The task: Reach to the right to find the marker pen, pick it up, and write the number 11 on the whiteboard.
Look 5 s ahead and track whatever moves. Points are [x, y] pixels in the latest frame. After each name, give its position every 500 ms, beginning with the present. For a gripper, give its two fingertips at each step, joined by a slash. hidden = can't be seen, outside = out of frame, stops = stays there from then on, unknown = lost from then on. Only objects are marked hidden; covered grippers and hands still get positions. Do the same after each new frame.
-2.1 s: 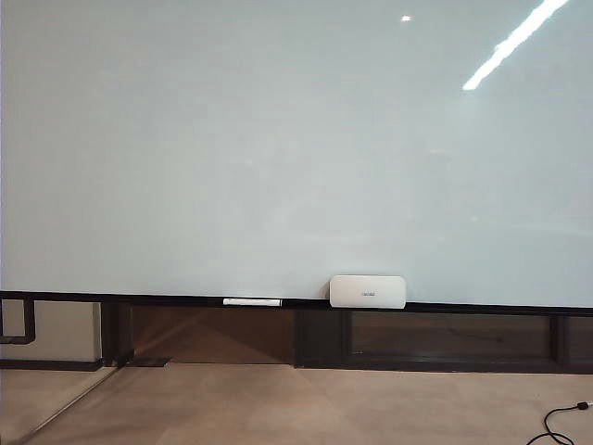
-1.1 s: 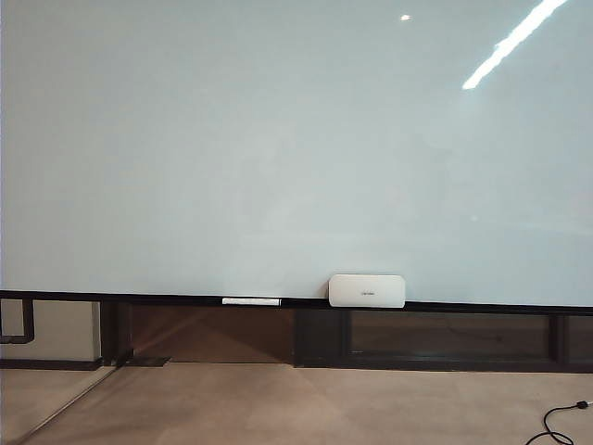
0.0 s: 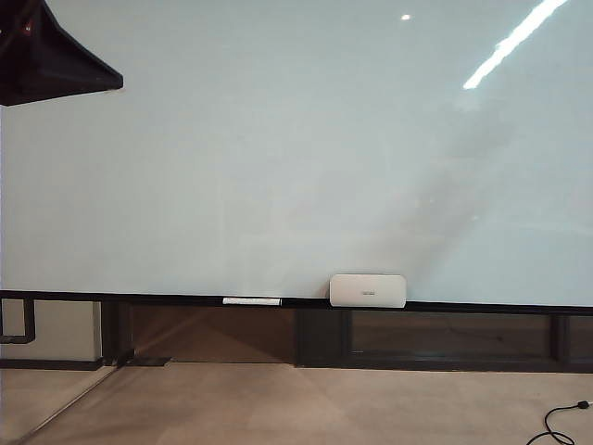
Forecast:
robot's left gripper: [120, 82]/[120, 82] [116, 87]/[116, 87] [143, 108]/[143, 108] [146, 127]/[146, 127] [151, 172]/[151, 172] [152, 164]/[152, 164] [152, 164]/[152, 164] [152, 166]/[152, 166] [149, 168]/[149, 168] [147, 169]/[147, 169] [144, 170]/[144, 170]

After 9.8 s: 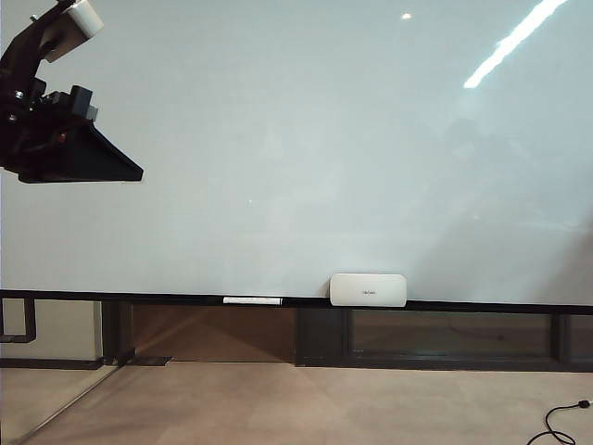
robot's left gripper: [141, 175]/[141, 175] [141, 175]/[141, 175] [141, 175]/[141, 175] [141, 175]/[141, 175] [141, 175]/[141, 175] [140, 175]/[140, 175] [148, 159]/[148, 159] [57, 16]/[57, 16] outside stops
robot's right gripper: outside outside outside outside outside outside outside outside outside outside [332, 5]/[339, 9]

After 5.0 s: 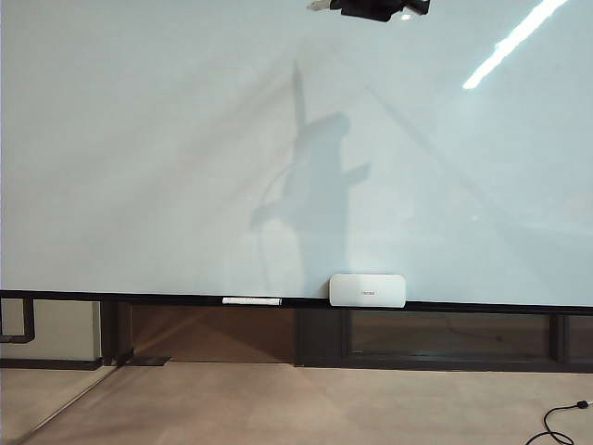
white marker pen with black tip: [328, 4] [323, 18] [328, 24] [332, 31] [334, 35] [335, 40] [334, 59] [332, 96] [321, 98] [320, 80] [340, 49]
robot's right gripper: [333, 3]/[340, 7] [323, 22]/[329, 25] [324, 30]/[331, 33] [334, 37]/[340, 40] [335, 44]/[342, 47] [337, 47]/[343, 50] [334, 73]/[341, 75] [332, 115]/[339, 118] [330, 124]/[337, 126] [305, 66]/[313, 68] [345, 61]/[353, 63]

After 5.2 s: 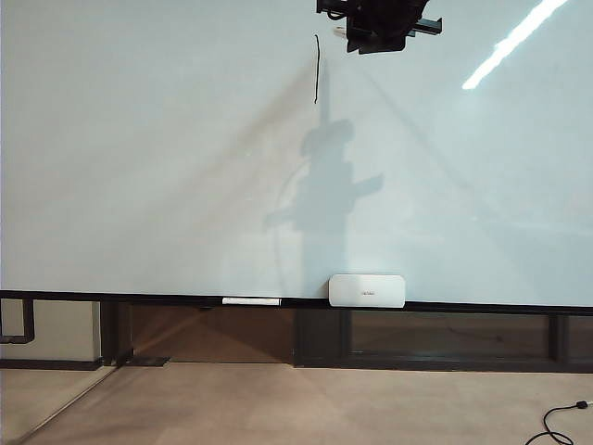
white marker pen with black tip: [348, 35] [367, 27] [372, 22] [371, 28] [369, 40] [372, 44] [372, 57] [371, 88] [370, 114] [368, 121] [360, 92]
robot's right gripper: [350, 50]/[358, 51] [371, 44]/[379, 46] [372, 36]/[380, 38] [371, 43]/[378, 45] [369, 51]/[376, 52] [373, 60]/[381, 61] [373, 62]/[381, 64] [371, 105]/[378, 106] [368, 131]/[375, 132] [369, 155]/[377, 156] [360, 116]/[367, 117]

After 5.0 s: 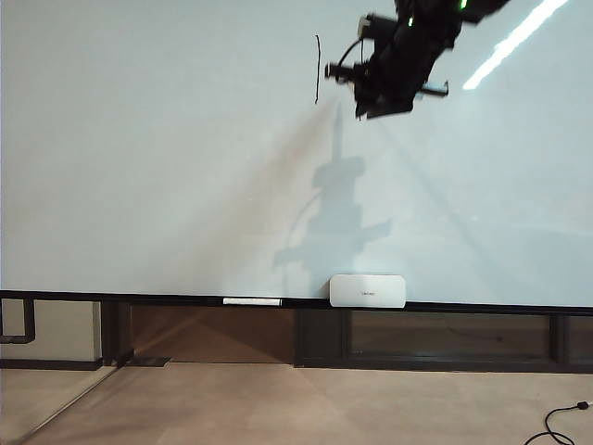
white marker pen with black tip: [359, 95] [391, 22] hidden hidden hidden hidden hidden hidden hidden hidden [586, 46]
robot's right gripper: [359, 118]/[367, 119] [389, 54]/[398, 55] outside outside outside outside outside outside outside outside outside

